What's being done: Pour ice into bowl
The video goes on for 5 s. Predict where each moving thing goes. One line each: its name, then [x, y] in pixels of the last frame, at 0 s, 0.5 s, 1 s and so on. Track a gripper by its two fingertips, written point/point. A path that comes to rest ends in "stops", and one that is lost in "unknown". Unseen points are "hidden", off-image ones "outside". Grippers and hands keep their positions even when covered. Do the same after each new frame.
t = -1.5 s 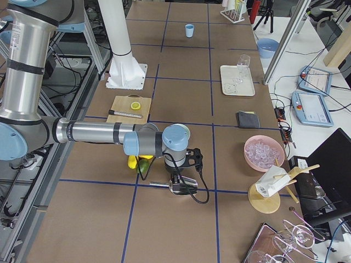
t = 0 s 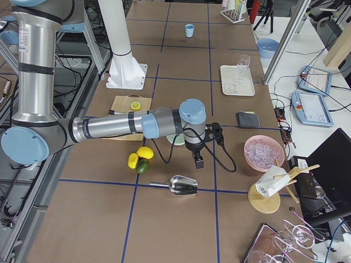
light green bowl: [178, 135] [178, 135] [178, 135] [178, 135] [178, 135] [179, 131] [181, 124] [183, 111] [186, 90] [188, 69] [188, 68]
robot's right gripper: [194, 148]/[198, 166] [199, 135]/[202, 151] [191, 126]/[195, 140] [181, 131]/[184, 144] [176, 136]/[179, 147] [176, 141]/[178, 147] [179, 140]/[179, 141] [187, 118]/[188, 118] [191, 92]/[191, 93] [187, 74]/[187, 75] [187, 73]/[187, 73]

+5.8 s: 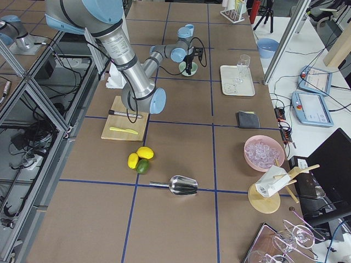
robot's left gripper: outside outside outside outside outside [204, 7]/[199, 11] [198, 15]/[195, 20] [194, 16]/[192, 21] [190, 20]/[189, 25] [190, 22]/[188, 27] [189, 24]/[187, 29]
robot's right gripper: [191, 69]/[190, 75] [203, 66]/[203, 77] [217, 93]/[221, 105] [215, 135]/[222, 150] [203, 158]/[208, 176] [201, 159]/[206, 178] [200, 160]/[204, 178] [198, 161]/[202, 179] stops

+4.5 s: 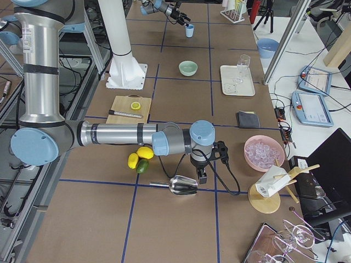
light blue cup: [189, 31] [189, 31] [189, 31] [189, 31] [189, 31] [189, 31] [190, 30] [190, 30] [193, 29] [195, 38] [197, 43]
robot's left gripper: [190, 22]/[188, 27] [189, 24]/[187, 29] [189, 28]/[188, 33] [190, 29]/[188, 35] [190, 30]/[188, 36] [190, 31]/[189, 37] [191, 33]/[190, 36] [192, 31]/[190, 36] [195, 31]/[192, 36] [199, 37]/[195, 43] [202, 48]/[197, 54]

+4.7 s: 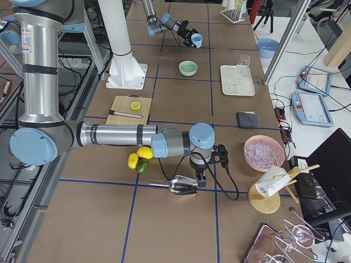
light blue cup: [196, 41] [197, 44] [198, 47] [198, 50] [197, 51] [195, 52] [194, 52] [194, 52] [194, 52] [197, 47] [198, 46]
robot's left gripper: [200, 42]/[196, 48] [202, 50]/[197, 56] [204, 49]/[199, 56] [204, 48]/[199, 55] [200, 50]/[196, 56] [199, 50]/[196, 55] [199, 50]/[197, 54] [199, 50]/[198, 54] [199, 50]/[197, 54] [201, 45]/[200, 50] [203, 43]/[200, 51]
robot's right gripper: [197, 165]/[200, 183] [197, 167]/[200, 186] [196, 169]/[199, 188] [195, 171]/[197, 190] [193, 172]/[195, 192] stops

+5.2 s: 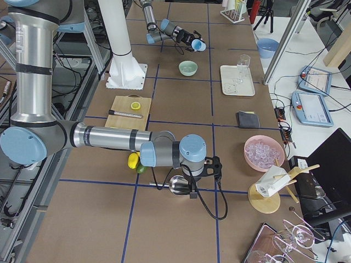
light blue cup: [199, 45] [201, 39] [202, 32] [201, 28] [199, 23] [198, 21] [196, 25] [195, 28] [194, 29] stops
robot's left gripper: [204, 44]/[200, 52] [206, 39]/[202, 45] [206, 33]/[202, 39] [198, 28]/[195, 33] [198, 24]/[198, 28] [198, 24]/[198, 27] [196, 28]/[195, 32] [195, 30]/[194, 34] [194, 32]/[193, 35] [194, 29]/[193, 34] [195, 25]/[195, 30]

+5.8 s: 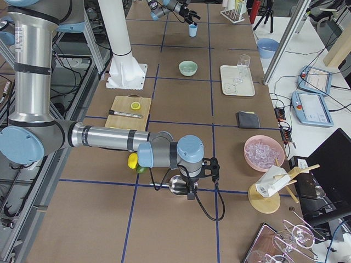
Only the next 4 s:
robot's left gripper: [199, 20]/[196, 26] [210, 6]/[205, 13] outside outside outside/[196, 1] outside stops
robot's right gripper: [190, 175]/[191, 195] [190, 175]/[191, 195] [190, 174]/[191, 194] [193, 171]/[194, 190] [197, 140]/[201, 157] [197, 99]/[200, 113] [190, 76]/[192, 88] [189, 68]/[188, 77] [191, 66]/[190, 74]

